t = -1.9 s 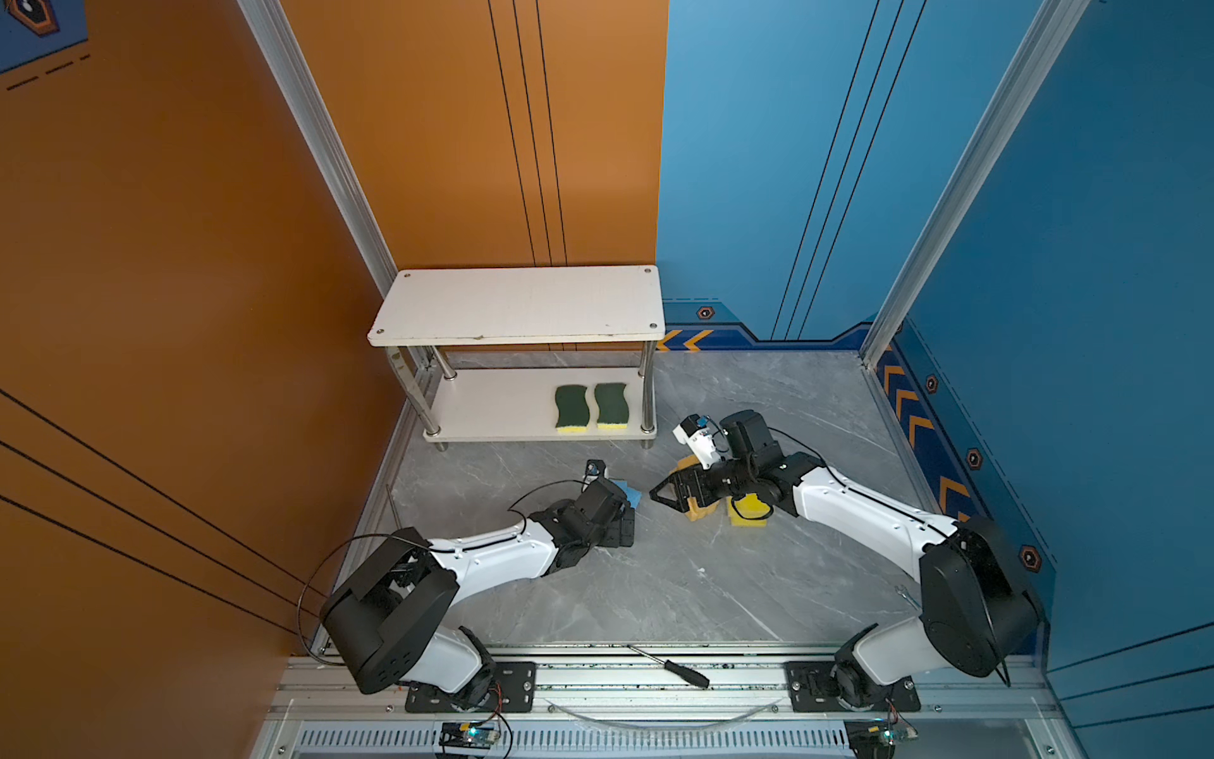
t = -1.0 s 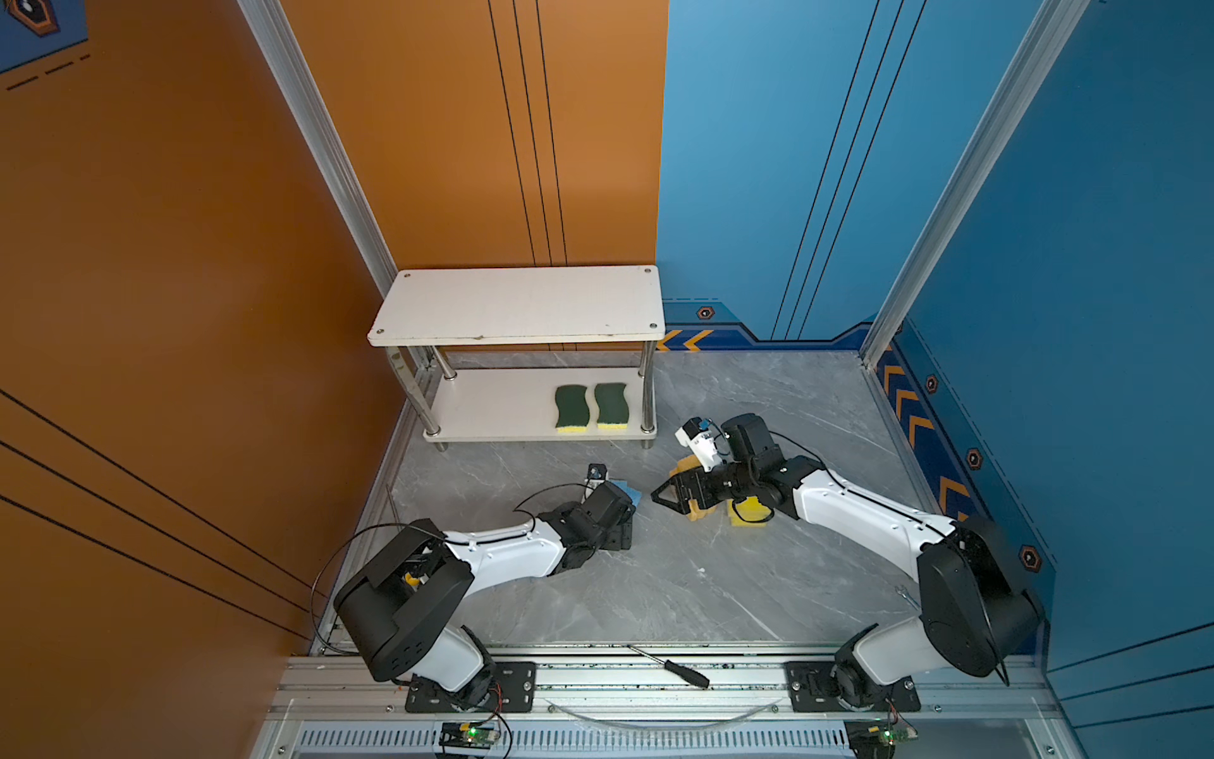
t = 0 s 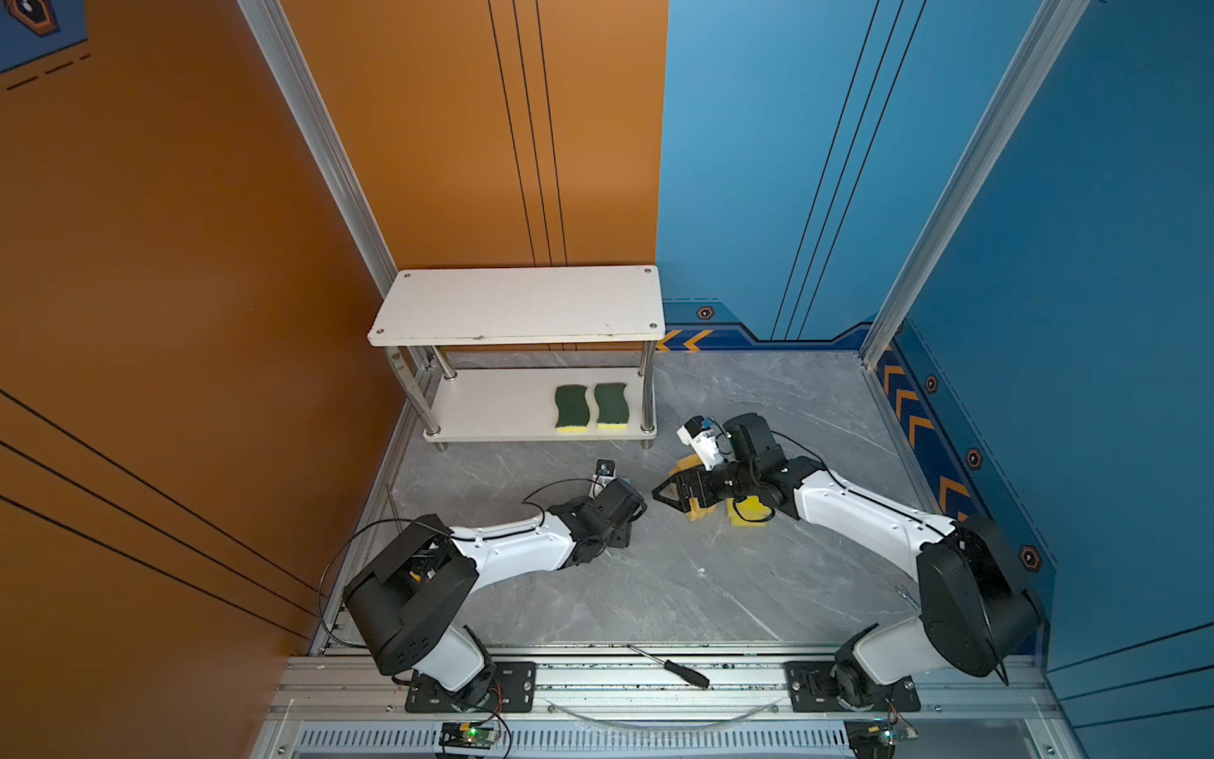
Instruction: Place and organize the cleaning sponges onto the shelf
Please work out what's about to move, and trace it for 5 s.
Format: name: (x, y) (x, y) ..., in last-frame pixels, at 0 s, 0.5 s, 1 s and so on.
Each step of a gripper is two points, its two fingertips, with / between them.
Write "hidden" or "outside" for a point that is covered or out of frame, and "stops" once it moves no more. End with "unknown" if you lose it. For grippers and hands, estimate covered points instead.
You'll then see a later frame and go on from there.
blue sponge: (616, 503) (605, 490) (577, 465) (550, 436) (529, 410) (530, 399) stops
robot's left gripper: (591, 516)/(623, 520) (582, 508)/(613, 513) (549, 484)/(582, 486) (517, 460)/(550, 458) (508, 428)/(540, 425) (509, 422)/(540, 420) (515, 415)/(545, 412) (518, 419)/(547, 416) (516, 420)/(545, 418) (513, 410)/(542, 408) (515, 410)/(544, 407)

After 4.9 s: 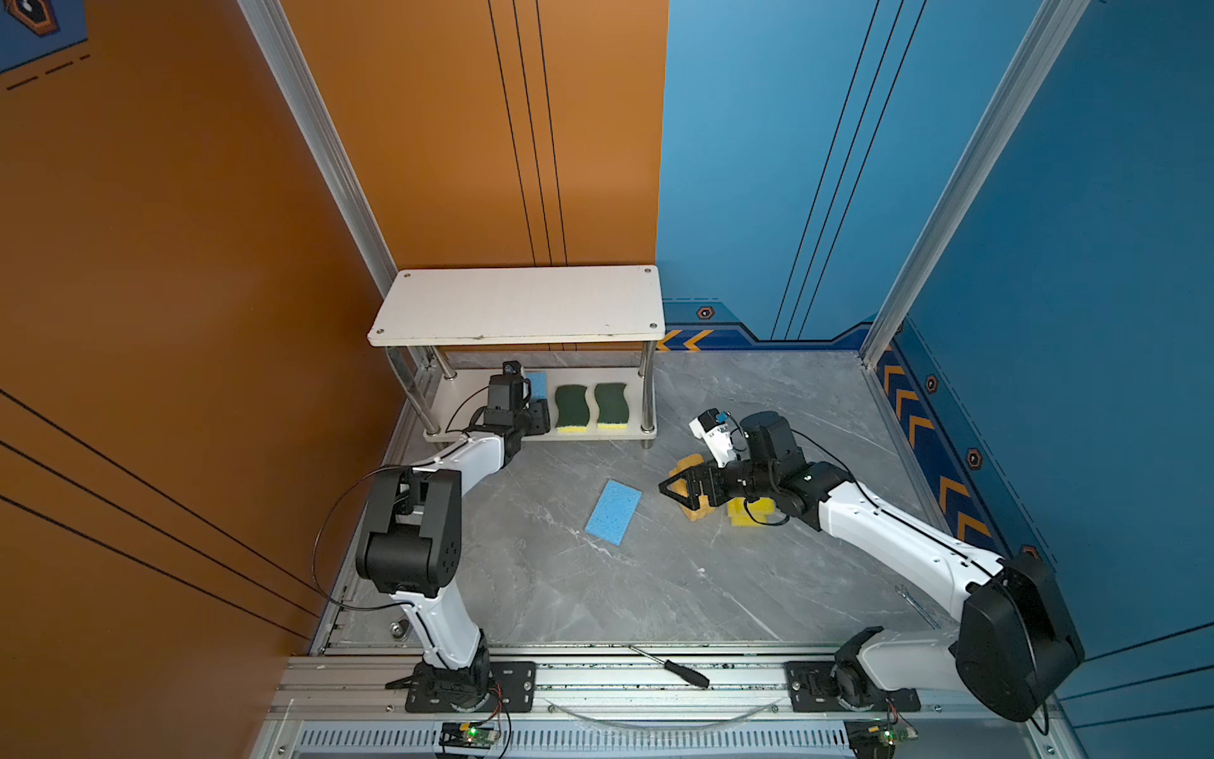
robot's left gripper: (514, 411)/(544, 408) (516, 415)/(546, 412) (516, 415)/(547, 413) (515, 417)/(548, 414) (513, 417)/(551, 413) (510, 414)/(550, 409) (504, 422)/(547, 416) (543, 442)/(587, 444) (580, 492)/(623, 506) (595, 519)/(636, 537) (592, 517)/(633, 534)

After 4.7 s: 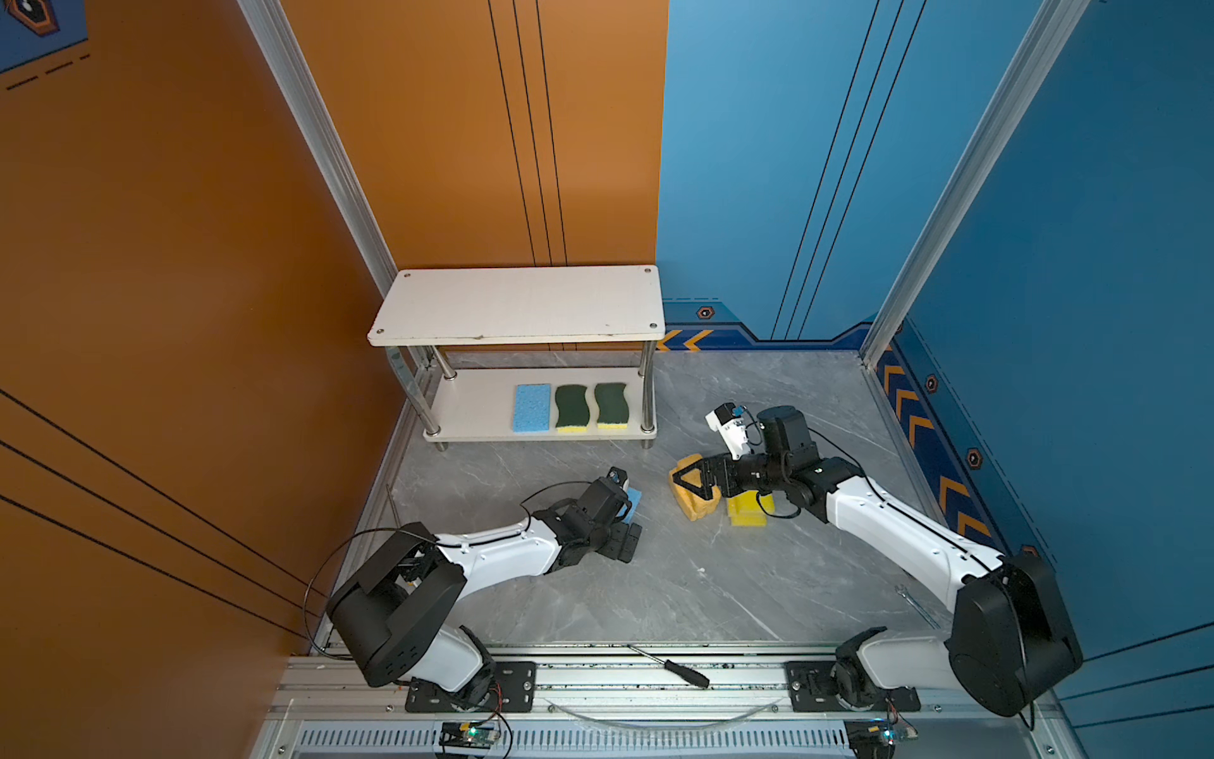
blue sponge: (613, 510) (613, 510) (613, 510) (616, 509) (605, 493) (555, 454) (512, 425) (487, 415) (483, 404) stops
robot's left gripper: (594, 519)/(635, 536) (590, 516)/(632, 534) (591, 518)/(631, 535) (598, 520)/(624, 531) (584, 505)/(611, 513) (536, 475)/(566, 477) (490, 448)/(521, 447) (469, 439)/(500, 437) (466, 424)/(496, 422) stops

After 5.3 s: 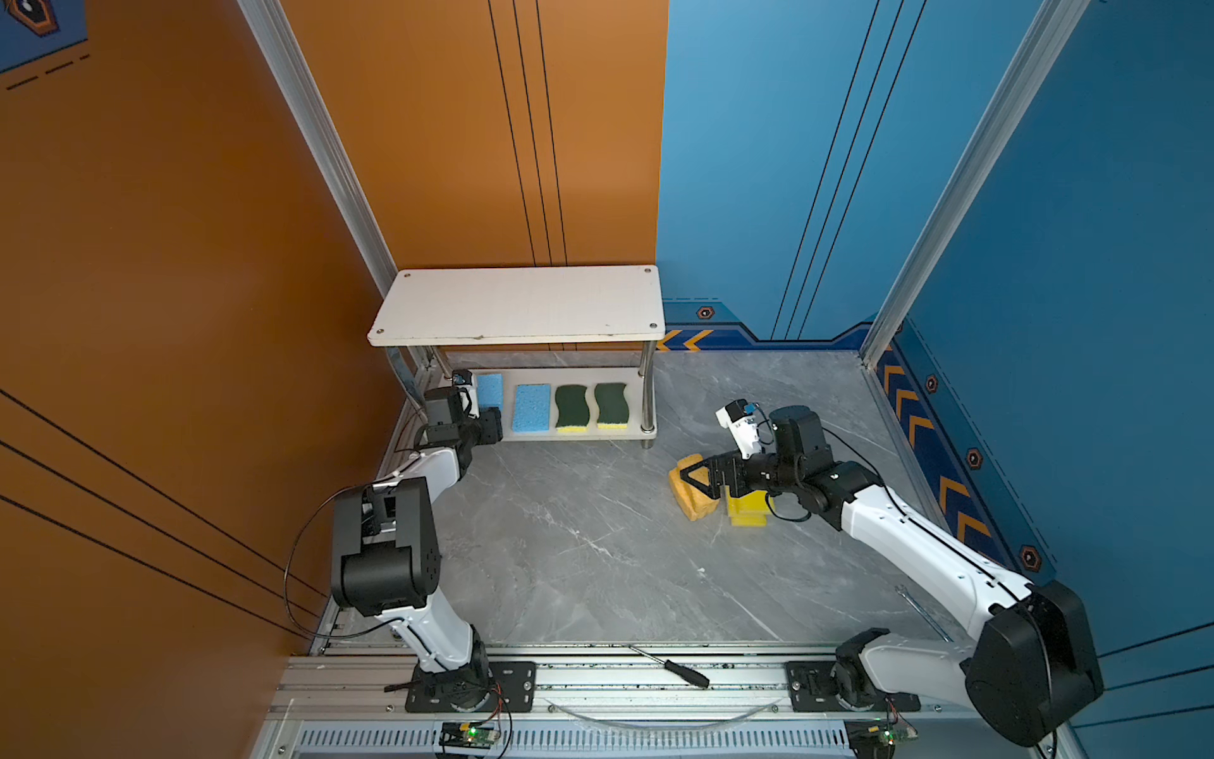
robot's left gripper: (470, 416)/(499, 414) (470, 411)/(499, 410) (469, 418)/(498, 418) (467, 419)/(497, 420) (469, 418)/(499, 419) (465, 420)/(501, 422) (461, 420)/(503, 422) (467, 406)/(512, 409) (496, 406)/(542, 410) (523, 439)/(569, 444) (550, 463)/(593, 469)
robot's right gripper: (683, 474)/(714, 464) (684, 473)/(715, 463) (684, 474)/(715, 464) (684, 473)/(716, 464) (684, 473)/(716, 464) (685, 473)/(716, 464) (685, 473)/(716, 464) (686, 472)/(717, 463) (684, 480)/(715, 471) (741, 470)/(785, 474) (787, 479)/(838, 491)

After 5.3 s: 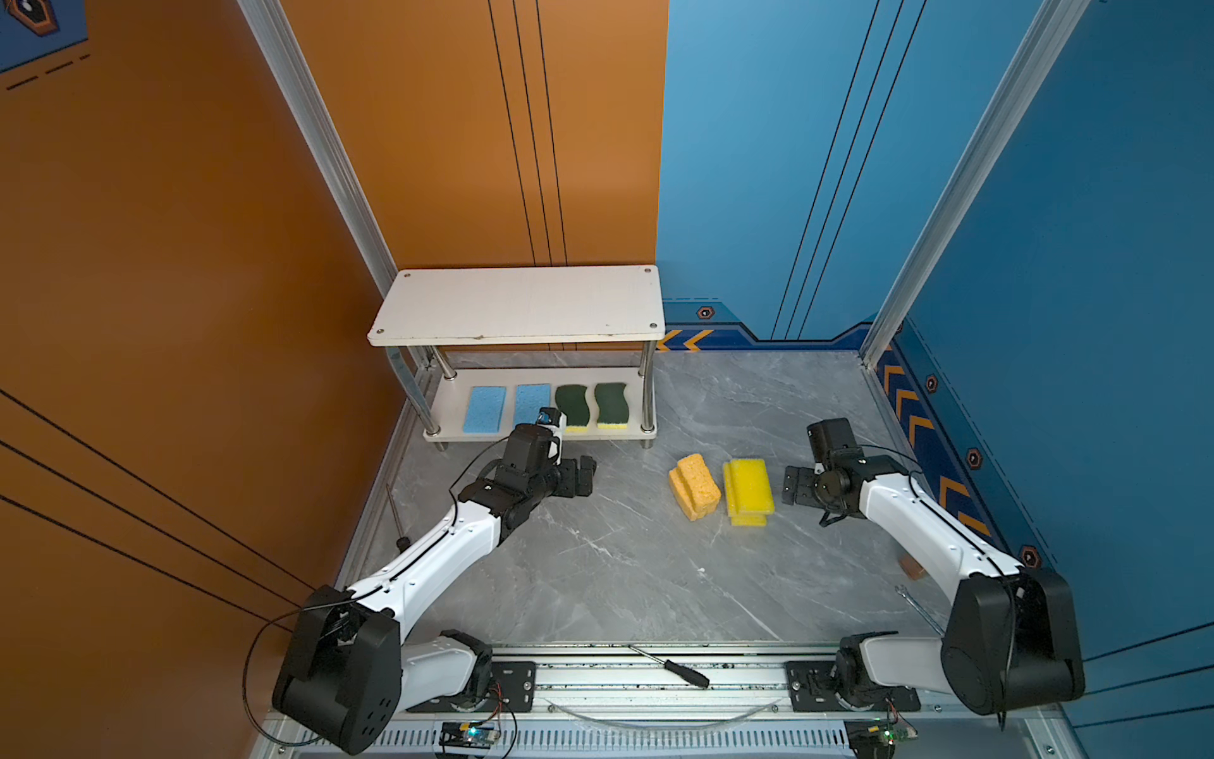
orange sponge: (698, 480) (698, 480) (694, 478) (689, 476) (675, 471) (673, 471) (673, 471) (673, 471) (662, 471) (654, 471) (648, 471)
orange sponge: (692, 491) (692, 491) (687, 490) (681, 487) (670, 482) (668, 482) (668, 482) (668, 482) (656, 482) (648, 482) (642, 482)
yellow sponge: (751, 486) (751, 486) (738, 484) (729, 479) (715, 474) (709, 476) (709, 476) (709, 476) (698, 476) (689, 477) (682, 478)
yellow sponge: (744, 495) (744, 495) (732, 493) (723, 489) (708, 484) (706, 486) (706, 486) (706, 486) (696, 486) (687, 487) (680, 488)
robot's right gripper: (790, 491)/(842, 501) (784, 504)/(836, 510) (768, 510)/(817, 510) (760, 502)/(809, 501) (746, 498)/(793, 493) (739, 497)/(786, 491) (742, 488)/(788, 483) (740, 482)/(785, 478) (721, 480)/(765, 474) (709, 484)/(752, 475) (706, 485)/(749, 476)

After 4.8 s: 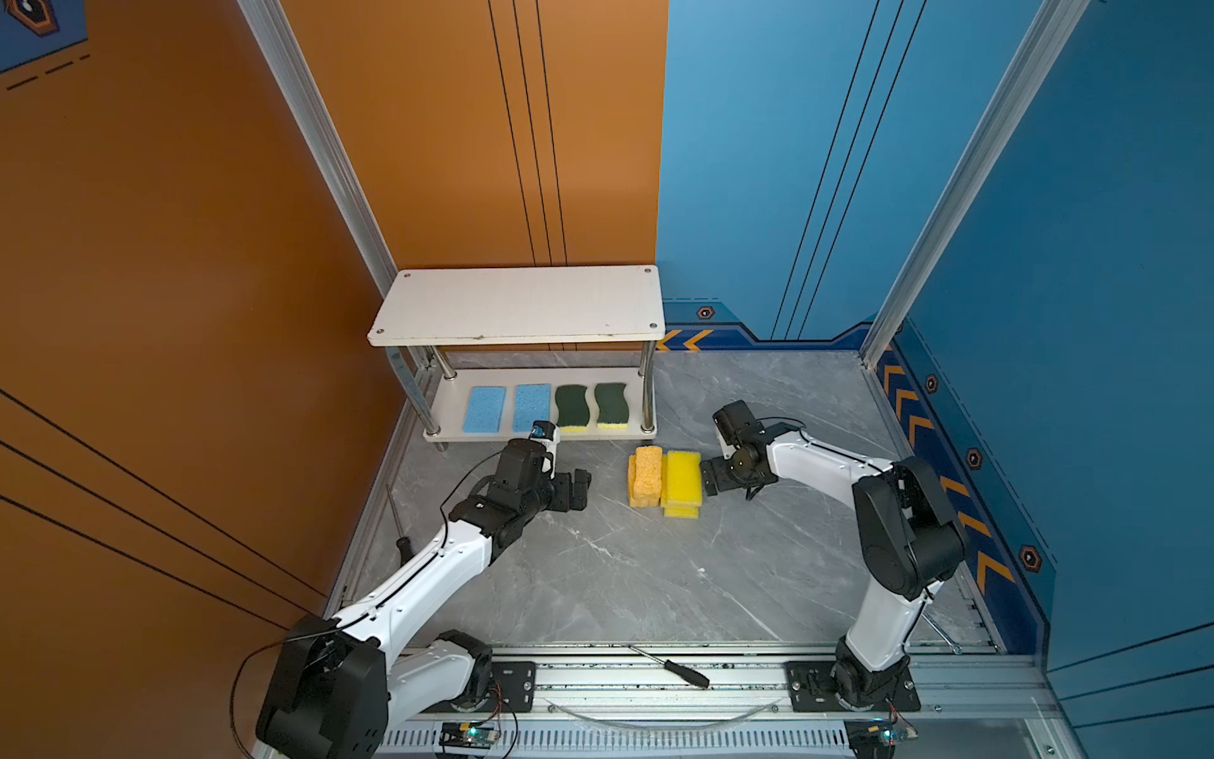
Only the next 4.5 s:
robot's left gripper: (547, 474)/(590, 478) (554, 475)/(597, 480) (588, 484)/(630, 493) (615, 479)/(659, 487) (621, 478)/(664, 484) (621, 480)/(663, 485) (622, 488)/(661, 493) stops

